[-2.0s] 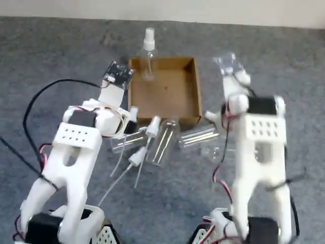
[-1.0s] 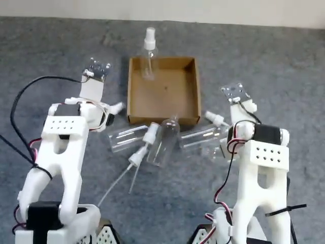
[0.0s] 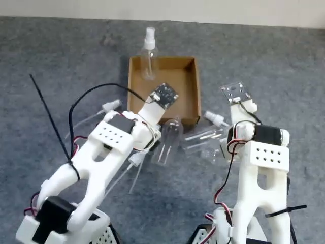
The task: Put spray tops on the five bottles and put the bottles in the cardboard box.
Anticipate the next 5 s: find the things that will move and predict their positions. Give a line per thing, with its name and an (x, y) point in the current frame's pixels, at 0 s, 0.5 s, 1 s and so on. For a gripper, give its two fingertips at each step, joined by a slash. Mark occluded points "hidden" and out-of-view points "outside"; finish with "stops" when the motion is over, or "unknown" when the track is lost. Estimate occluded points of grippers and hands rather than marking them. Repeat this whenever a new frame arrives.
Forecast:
white spray top: (97, 114) (97, 114) hidden (97, 114) (97, 114) (97, 114) (97, 114) (97, 114) (94, 113) (83, 111) (92, 129)
white spray top: (144, 150) (136, 149) (120, 151) (115, 182) stops
clear plastic bottle: (228, 154) (228, 154) (228, 154) (228, 154) (228, 154) (243, 160) (300, 154) (302, 152) (296, 151) (293, 151) (292, 149)
left gripper: (146, 134)/(156, 141) (133, 134)/(142, 138) (105, 137)/(115, 141) (103, 143)/(115, 146) (104, 146)/(116, 150) (101, 144)/(112, 147) (92, 116)/(104, 119) (100, 97)/(110, 104) (103, 100)/(111, 109) (90, 96)/(98, 102) (94, 117)/(103, 123)
right gripper: (226, 155)/(236, 151) (226, 155)/(236, 151) (229, 155)/(240, 151) (237, 158)/(246, 147) (234, 164)/(243, 146) (242, 172)/(252, 155) (289, 166)/(307, 154) (293, 162)/(311, 151) (288, 160)/(306, 149) (286, 158)/(304, 148) (286, 156)/(304, 147)

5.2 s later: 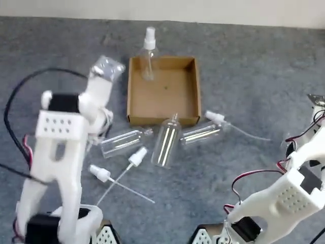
white spray top: (95, 136) hidden hidden hidden hidden hidden (83, 123) (80, 108) (124, 86) (141, 85) (143, 85)
clear plastic bottle: (291, 148) hidden hidden hidden (273, 98) (214, 123) (148, 151) (124, 159) (120, 160) (148, 148) (222, 140)
left gripper: (96, 126)/(105, 131) (99, 137)/(108, 141) (102, 149)/(111, 152) (103, 151)/(112, 155) (103, 151)/(112, 155) (93, 130)/(102, 132) (76, 104)/(88, 105) (62, 92)/(79, 90) (69, 90)/(82, 89) (61, 95)/(71, 94) (64, 105)/(72, 105)
right gripper: (286, 155)/(304, 146) (282, 153)/(300, 145) (278, 151)/(296, 145) (271, 133)/(290, 127) (264, 111)/(283, 106) (208, 132)/(225, 124) (147, 163)/(161, 148) (120, 167)/(134, 153) (115, 167)/(129, 153) (145, 160)/(159, 146) (219, 148)/(236, 141)

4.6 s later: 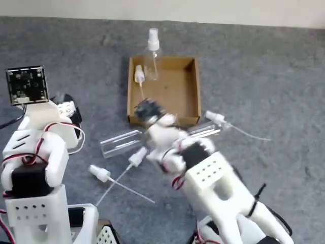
clear plastic bottle: (155, 145) (239, 139) (264, 154) stops
left gripper: (58, 96)/(68, 95) (66, 107)/(73, 107) (75, 129)/(83, 129) (70, 140)/(77, 140) (64, 152)/(72, 151) stops
right gripper: (152, 158)/(166, 144) (236, 146)/(253, 140) (252, 142)/(272, 138) (203, 119)/(219, 114) (154, 96)/(167, 90) (135, 95)/(146, 89) (137, 98)/(146, 93) (137, 96)/(147, 91) (137, 90)/(146, 85) (135, 83)/(145, 78) (135, 81)/(145, 77)

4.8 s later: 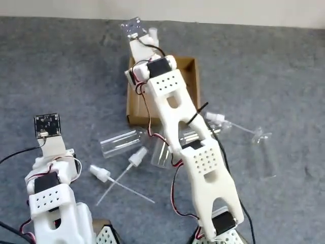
white spray top: hidden hidden hidden hidden hidden hidden (149, 86) (150, 89) (151, 92) (153, 96) hidden
right gripper: (135, 80)/(145, 76) (135, 83)/(145, 79) (136, 86)/(146, 82) (136, 88)/(147, 84) (135, 89)/(145, 85) (136, 91)/(145, 87) (146, 90)/(156, 86) (151, 88)/(161, 84) (149, 85)/(160, 81) (148, 83)/(158, 78) (140, 92)/(149, 85)

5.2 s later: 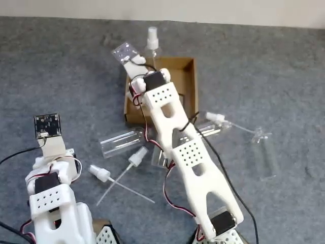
white spray top: hidden hidden (147, 101) hidden hidden (121, 124) (121, 124) (121, 124) (121, 124) (121, 124) (117, 129)
left gripper: (65, 153)/(72, 152) (65, 153)/(72, 152) (65, 153)/(72, 152) (65, 153)/(72, 152) (65, 153)/(72, 152) (65, 153)/(72, 152) (62, 149)/(69, 149) (76, 139)/(84, 140) (87, 120)/(96, 120) (97, 125)/(109, 117) (99, 126)/(108, 117)
right gripper: (135, 98)/(144, 90) (136, 99)/(143, 91) (139, 102)/(145, 94) (123, 110)/(129, 102) (107, 118)/(112, 110) (99, 120)/(107, 112) (155, 99)/(166, 93) (256, 138)/(271, 135) (258, 150)/(275, 143) stops

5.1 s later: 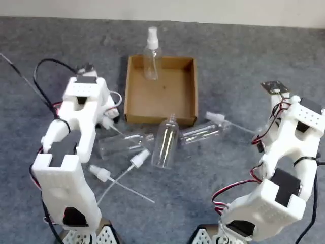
white spray top: (116, 130) (96, 109) (89, 115) (92, 131) (92, 132) (92, 132) hidden hidden hidden hidden (68, 107)
clear plastic bottle: (266, 151) (266, 151) (266, 151) (266, 151) (266, 151) (266, 151) hidden hidden hidden hidden (133, 151)
clear plastic bottle: (124, 144) (118, 145) (112, 142) (109, 139) stops
left gripper: (100, 126)/(108, 117) (89, 96)/(97, 96) (87, 101)/(96, 105) (91, 114)/(101, 118) (92, 114)/(103, 119) (92, 118)/(103, 123) (91, 125)/(101, 129) (89, 131)/(99, 134) (79, 124)/(91, 125) (64, 107)/(80, 106) (49, 90)/(69, 87)
right gripper: (259, 150)/(276, 143) (259, 150)/(276, 143) (259, 150)/(276, 143) (259, 150)/(276, 143) (259, 150)/(276, 143) (258, 151)/(275, 143) (254, 151)/(271, 144) (250, 151)/(268, 144) (224, 154)/(241, 145) (184, 158)/(200, 147) (143, 162)/(158, 149)

